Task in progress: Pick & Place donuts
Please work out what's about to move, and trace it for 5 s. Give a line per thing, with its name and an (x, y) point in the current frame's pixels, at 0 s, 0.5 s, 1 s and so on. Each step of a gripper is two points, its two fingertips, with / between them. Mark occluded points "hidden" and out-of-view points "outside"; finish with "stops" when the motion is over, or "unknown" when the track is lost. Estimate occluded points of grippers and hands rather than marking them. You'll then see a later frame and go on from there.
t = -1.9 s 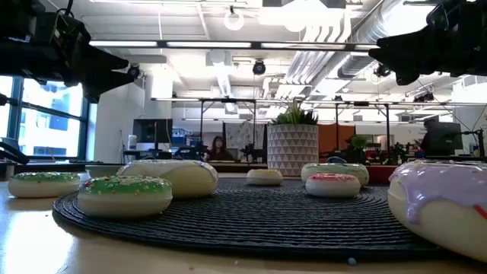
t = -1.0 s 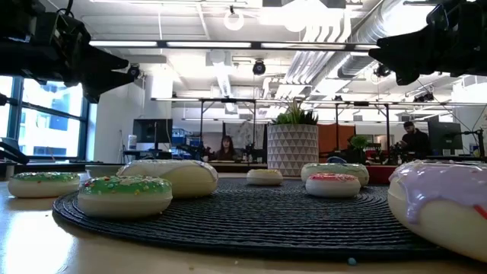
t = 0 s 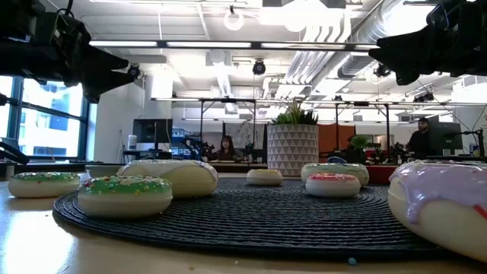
large donut with pale mint icing: (335, 175) (335, 175) (335, 175) (335, 175) (335, 175) (335, 175) (335, 175) (335, 175) (335, 175) (333, 170) (322, 147)
robot's left gripper: (132, 80)/(127, 68) (132, 80)/(127, 68) (132, 80)/(127, 68) (132, 80)/(127, 68) (132, 80)/(127, 68) (133, 80)/(127, 68) (135, 68)/(132, 55) (130, 34)/(127, 18) (133, 48)/(130, 33) stops
robot's right gripper: (376, 45)/(369, 53) (376, 45)/(369, 53) (376, 45)/(369, 53) (376, 45)/(369, 53) (376, 45)/(369, 53) (375, 41)/(369, 50) (354, 38)/(345, 47) (323, 115)/(312, 125) (327, 169)/(312, 170) (325, 171)/(314, 173) (306, 151)/(305, 151)

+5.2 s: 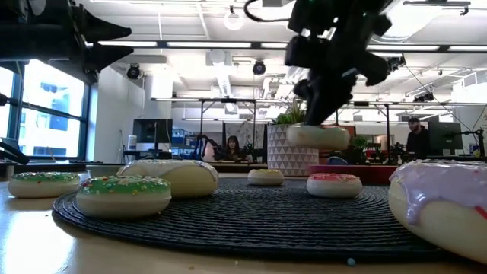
large donut with pale mint icing: (318, 137) (357, 147) (362, 163) (361, 170) stops
large donut with white icing: (167, 179) (167, 179) (167, 179) (167, 179) (167, 179) (168, 179) (180, 167) (254, 89) (276, 52) (282, 54) (304, 78)
robot's left gripper: (133, 46)/(130, 31) (133, 45)/(129, 30) (143, 44)/(138, 29) (164, 81)/(155, 66) (183, 105)/(161, 88) (186, 166)/(165, 157) (183, 165)/(180, 163) (250, 90)/(250, 89) (266, 59)/(266, 58) (267, 65)/(266, 56) (270, 76)/(268, 59)
robot's right gripper: (310, 132)/(308, 133) (352, 152)/(352, 152) (355, 158)/(354, 157) (347, 143)/(344, 140) (323, 104)/(314, 106) (339, 96)/(328, 101) (334, 90)/(318, 89) (312, 49)/(289, 41) (299, 52)/(279, 38) (297, 54)/(279, 40) (289, 48)/(287, 47)

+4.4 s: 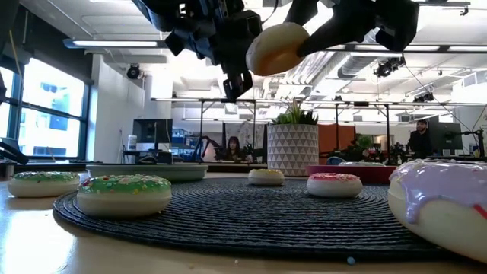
large donut with white icing: (278, 49) (300, 73) (322, 97) (344, 122) (343, 146) (343, 161) stops
large donut with purple icing: (452, 207) (452, 207) (452, 207) (452, 207) (452, 207) (452, 207) (452, 207) (452, 207) (452, 207) (452, 207) (450, 188)
robot's left gripper: (267, 63)/(266, 57) (268, 72)/(267, 55) (271, 95)/(273, 82) (268, 100)/(272, 92) (265, 103)/(268, 96) (265, 103)/(268, 96) (265, 103)/(268, 96) (242, 79)/(245, 74) (199, 27)/(199, 15) (195, 30)/(195, 15) (195, 30)/(195, 14)
robot's right gripper: (297, 54)/(278, 40) (288, 48)/(287, 47) (314, 82)/(313, 81) (344, 119)/(344, 119) (345, 155)/(344, 154) (342, 160)/(338, 154) (347, 145)/(341, 140) (333, 74)/(320, 79) (362, 26)/(335, 55) (485, 123)/(408, 142) outside/(429, 203)

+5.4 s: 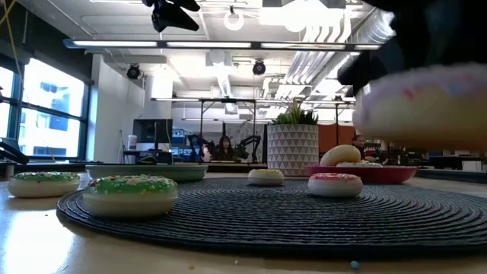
large donut with purple icing: (431, 108) (387, 120) (357, 137) (353, 156) stops
small donut with yellow icing: (266, 177) (266, 177) (266, 177) (266, 177) (266, 177) (266, 177) (266, 177) (266, 177) (266, 177) (259, 174) (239, 159)
robot's left gripper: (197, 28)/(197, 12) (201, 24)/(200, 9) (201, 24)/(200, 9) (200, 26)/(201, 12) (200, 26)/(201, 14) (198, 30)/(198, 17) (197, 36)/(197, 24) (198, 46)/(197, 36) (170, 25)/(167, 15) (171, 29)/(168, 19) (171, 37)/(169, 29)
robot's right gripper: (413, 117)/(400, 122) (355, 98)/(355, 96) (353, 132)/(353, 131) (349, 152)/(348, 150) (349, 155)/(346, 148) (353, 148)/(348, 140) (351, 143)/(346, 135) (307, 100)/(300, 103) (270, 165)/(262, 162) (260, 183)/(255, 177) (243, 170)/(243, 168)

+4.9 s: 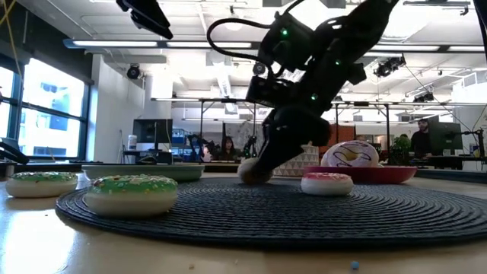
small donut with yellow icing: (255, 171) (176, 110) (168, 139) (161, 163) hidden hidden hidden hidden hidden hidden hidden
small green sprinkled donut: (42, 185) (39, 185) (39, 185) (39, 185) (39, 185) (39, 185) (40, 185) (63, 158) (107, 146) (117, 162) hidden
robot's left gripper: (172, 37)/(168, 28) (172, 38)/(170, 30) (161, 46)/(159, 38) (152, 51)/(153, 41) (136, 68)/(127, 52) (101, 124)/(60, 106) (77, 187)/(36, 185) (54, 154)/(53, 154) (115, 135)/(115, 135) (125, 157)/(125, 157) (128, 165)/(119, 164)
robot's right gripper: (253, 177)/(252, 175) (170, 113)/(172, 113) (162, 161)/(164, 158) (156, 161)/(159, 154) (203, 120)/(203, 109) (257, 101)/(254, 101) (250, 97)/(247, 97) (255, 99)/(251, 99) (310, 98)/(298, 104) (322, 85)/(306, 93) (328, 105)/(313, 114)

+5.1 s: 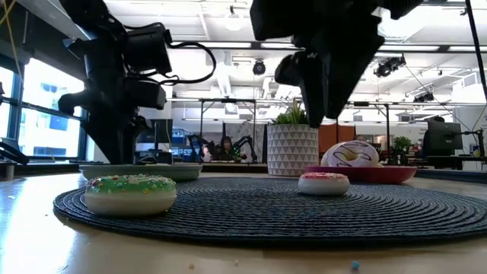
small donut with pink icing: (324, 183) (321, 183) (298, 172) (247, 144) (203, 126) (190, 146) (181, 162) (182, 164) stops
robot's left gripper: (129, 165)/(120, 164) (141, 144)/(132, 142) (150, 100)/(143, 96) (154, 61)/(152, 60) (153, 55)/(151, 54) (152, 55)/(152, 55) (152, 55)/(152, 55) (152, 55)/(151, 55) (152, 55)/(151, 55) (152, 55)/(152, 51) (156, 53)/(156, 49)
robot's right gripper: (334, 116)/(318, 123) (331, 168)/(317, 168) (322, 181)/(314, 179) (310, 165)/(309, 166) (199, 123)/(200, 123) (188, 137)/(188, 137) (184, 163)/(184, 163) (186, 159)/(190, 159) (206, 109)/(205, 113) (147, 87)/(146, 100) (141, 178)/(147, 181)

